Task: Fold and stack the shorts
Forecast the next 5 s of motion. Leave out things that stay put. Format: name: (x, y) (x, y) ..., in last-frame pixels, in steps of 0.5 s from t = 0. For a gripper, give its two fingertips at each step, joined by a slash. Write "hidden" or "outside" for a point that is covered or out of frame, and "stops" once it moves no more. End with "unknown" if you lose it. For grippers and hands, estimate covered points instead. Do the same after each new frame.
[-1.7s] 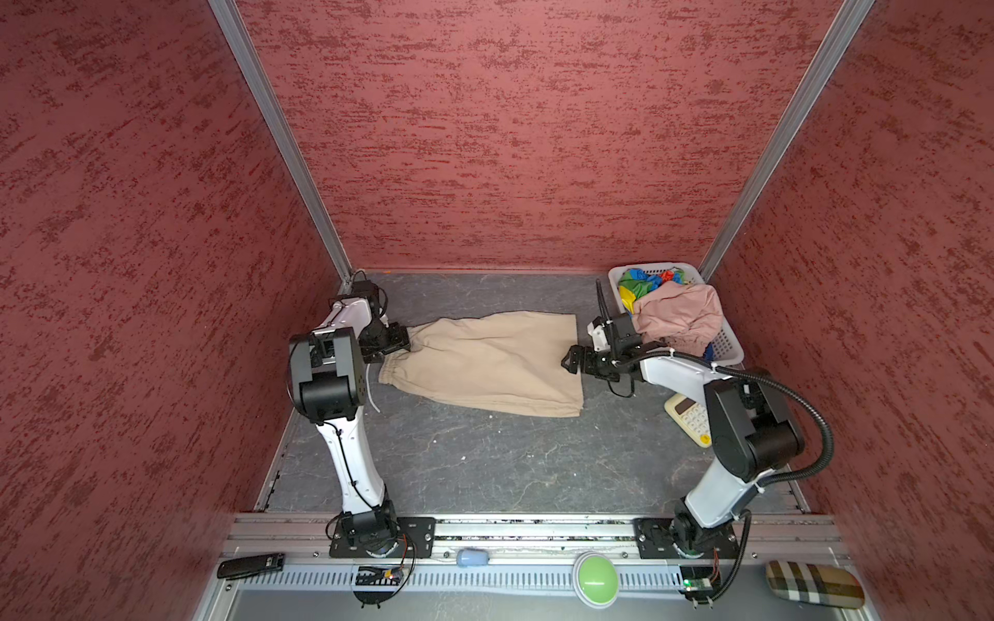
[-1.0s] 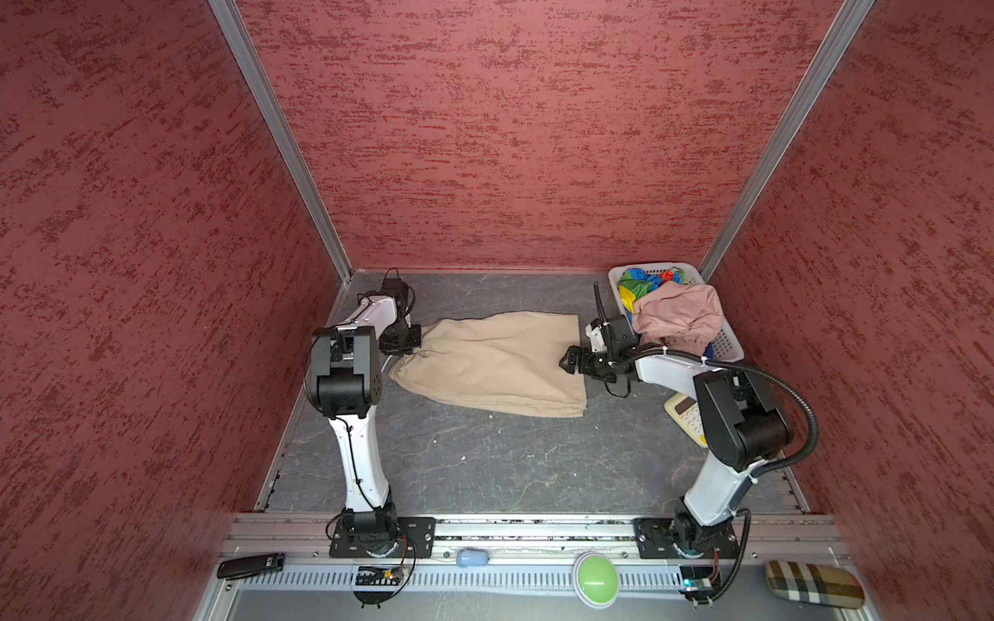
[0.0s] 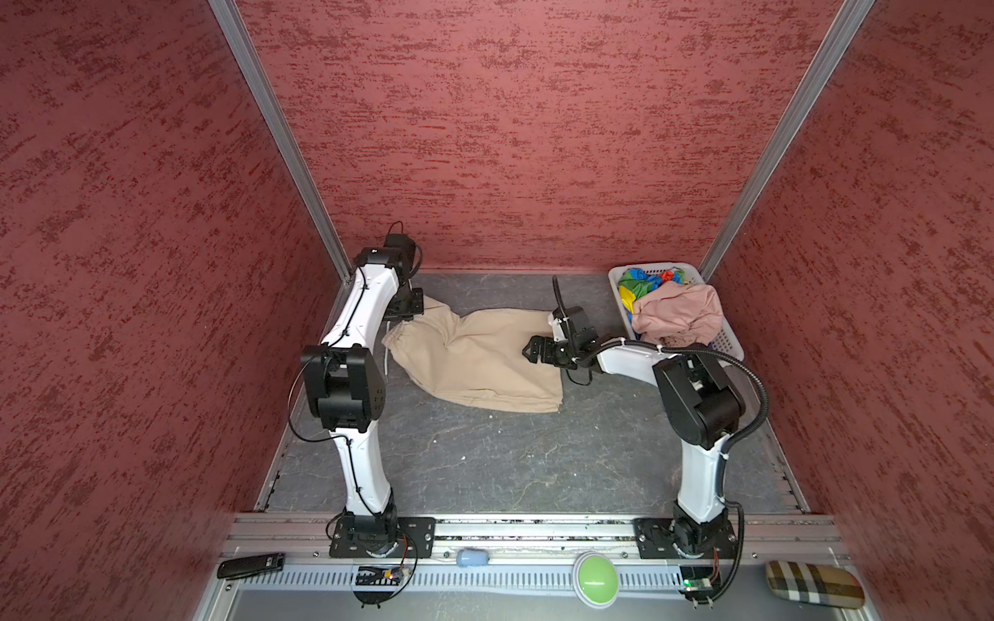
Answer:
beige shorts: (481, 357) (496, 359) (511, 361) (515, 363) (514, 363) (516, 363) (521, 362) stops
robot's left gripper: (403, 320)/(407, 320) (458, 326)/(461, 325) (491, 337)/(493, 335) (498, 341)/(513, 323) (478, 306)/(491, 278) (483, 357)/(489, 326) (487, 369)/(493, 338) (483, 303)/(488, 273) (494, 333)/(502, 305) (480, 321)/(489, 294) (466, 322)/(484, 299)
robot's right gripper: (523, 353)/(551, 358) (519, 351)/(546, 357) (518, 350)/(545, 356) (525, 359)/(554, 365) (524, 342)/(557, 343) (511, 361)/(546, 352) (578, 363)/(615, 362) (517, 328)/(552, 329) (532, 356)/(566, 354) (548, 367)/(582, 364) (552, 335)/(587, 337)

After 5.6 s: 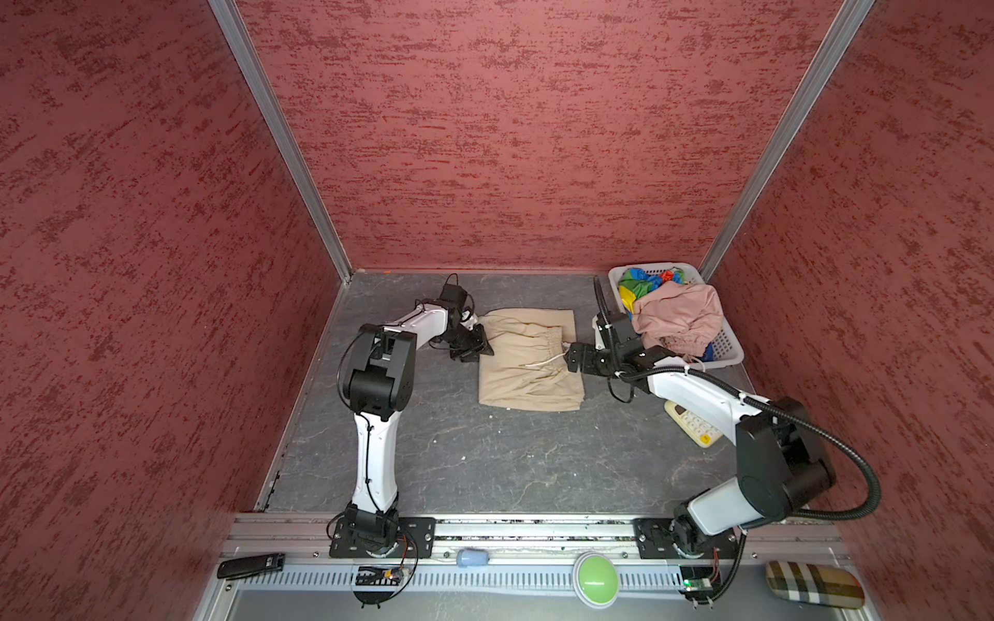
beige shorts: (530, 360) (488, 348) (431, 332) (404, 325) (396, 324) (388, 323) stops
pink shorts: (677, 318) (677, 318) (677, 318) (676, 319) (673, 321) (670, 322) (643, 297) (582, 268) (502, 335) (500, 345) (518, 352)
robot's left gripper: (482, 359)/(493, 354) (446, 338)/(447, 338) (364, 318)/(365, 319) (351, 307)/(352, 307) (338, 286)/(375, 288) (531, 260)/(566, 278) (545, 285)/(580, 299) (484, 266)/(520, 262) (443, 287)/(474, 273) (422, 325)/(441, 298) (421, 341)/(433, 310)
robot's right gripper: (565, 357)/(599, 362) (559, 351)/(592, 357) (543, 333)/(574, 337) (539, 328)/(570, 332) (596, 291)/(631, 301) (657, 321)/(688, 340) (664, 304)/(665, 305) (605, 167)/(606, 167) (577, 295)/(597, 302) (484, 340)/(518, 332) (505, 364)/(507, 363)

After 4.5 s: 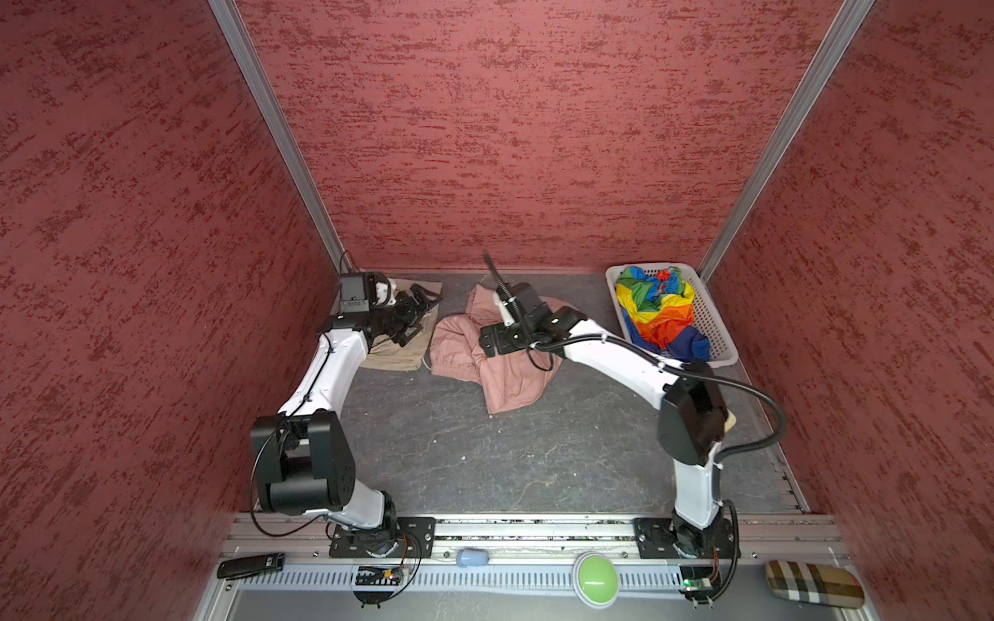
pink shorts: (500, 345) (518, 352) (535, 359) (553, 366) stops
robot's left gripper: (422, 325)/(441, 298) (421, 341)/(433, 310) (445, 335)/(460, 306) (466, 348)/(481, 320) (474, 351)/(488, 322) (471, 347)/(491, 322) (443, 338)/(474, 324) (449, 352)/(467, 348) (461, 353)/(463, 352) stops
robot's right gripper: (484, 340)/(518, 332) (506, 364)/(507, 363) (630, 318)/(631, 318) (597, 329)/(639, 331) (540, 332)/(572, 332) (592, 339)/(593, 339) (617, 351)/(622, 352) (559, 308)/(594, 310) (479, 311)/(506, 302) (488, 323)/(507, 315) (481, 329)/(503, 321)

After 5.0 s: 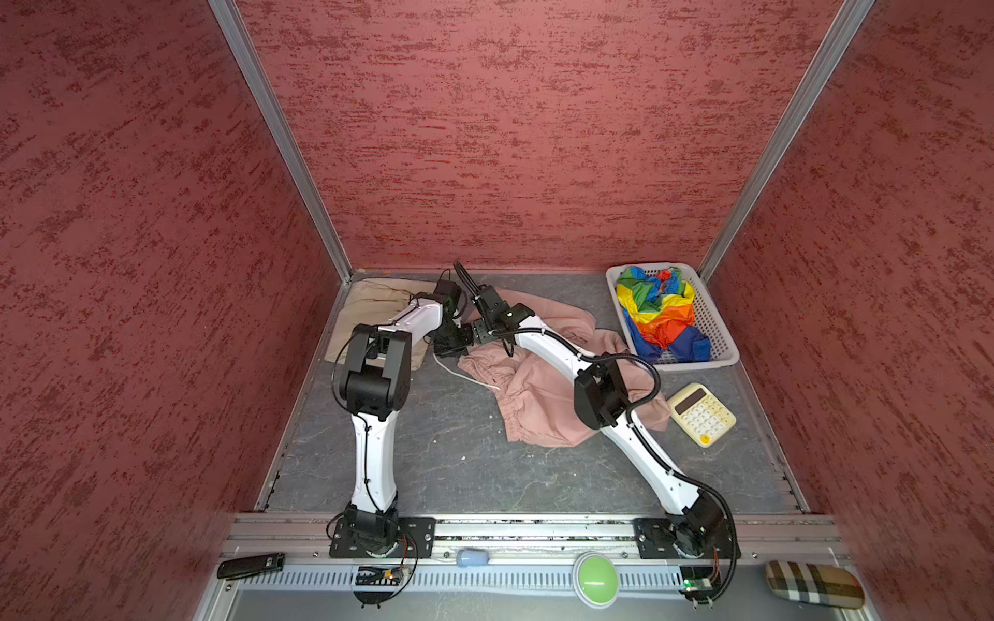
pink shorts: (556, 369) (558, 369) (559, 370) (551, 359) (554, 285) (558, 251) (542, 312) (532, 354) (530, 362) stops
robot's left gripper: (465, 355)/(467, 355) (467, 355)/(469, 355) (467, 356)/(469, 355) (464, 349)/(466, 349) (439, 216)/(442, 216) (409, 180)/(413, 180) (434, 214)/(437, 214) (446, 277)/(448, 277) (431, 283)/(433, 282) (425, 337)/(441, 328) (449, 365)/(447, 331)
robot's right gripper: (481, 329)/(503, 321) (478, 325)/(496, 320) (487, 325)/(494, 323) (520, 293)/(521, 292) (666, 185)/(667, 185) (790, 137)/(792, 137) (674, 171)/(676, 172) (619, 239)/(620, 239) (613, 281)/(614, 281) (582, 392)/(583, 392) (581, 358)/(582, 358)

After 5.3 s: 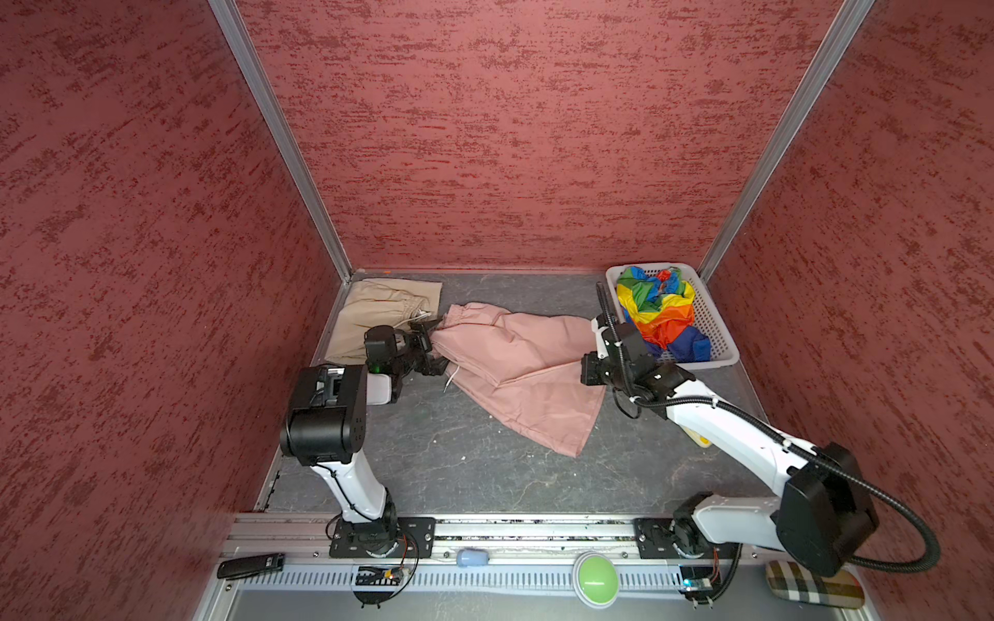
robot's left gripper: (452, 354)/(442, 321) (440, 346)/(432, 327) (444, 297)/(444, 296) (457, 263)/(458, 262) (445, 324)/(445, 324) (443, 343)/(444, 342) (450, 340)/(450, 339) (443, 343)/(443, 342) (441, 353)/(441, 353) (439, 335)/(439, 334) (440, 353)/(442, 347)
robot's right gripper: (583, 361)/(584, 361) (592, 357)/(593, 357) (614, 328)/(615, 328) (610, 319)/(611, 319) (583, 406)/(584, 406) (583, 411)/(584, 411) (597, 357)/(598, 357) (587, 434)/(588, 434) (594, 405)/(595, 405) (590, 363)/(591, 363) (590, 426)/(591, 426)

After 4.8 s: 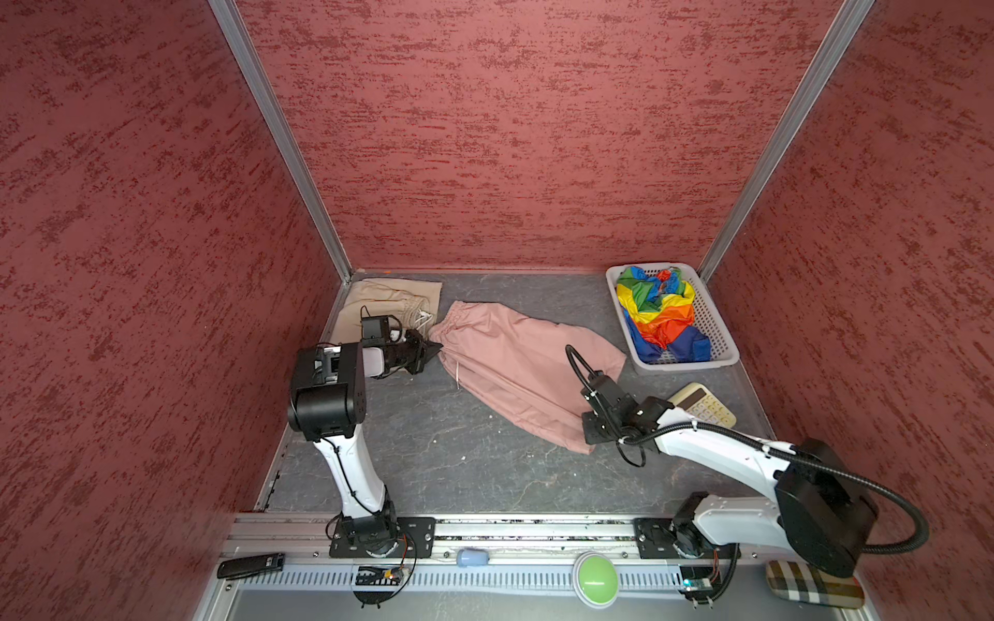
robot's left gripper: (441, 347)/(441, 346) (431, 354)/(439, 324) (486, 320)/(501, 295) (479, 364)/(494, 338) (501, 374)/(513, 345) (482, 361)/(494, 333) (475, 372)/(486, 343) stops
robot's right gripper: (592, 425)/(593, 425) (582, 424)/(595, 423) (567, 401)/(602, 406) (569, 369)/(597, 382) (566, 327)/(595, 338) (594, 378)/(617, 396) (590, 364)/(603, 377) (592, 367)/(605, 381) (596, 375)/(608, 388) (601, 369)/(620, 384) (573, 325)/(603, 338)

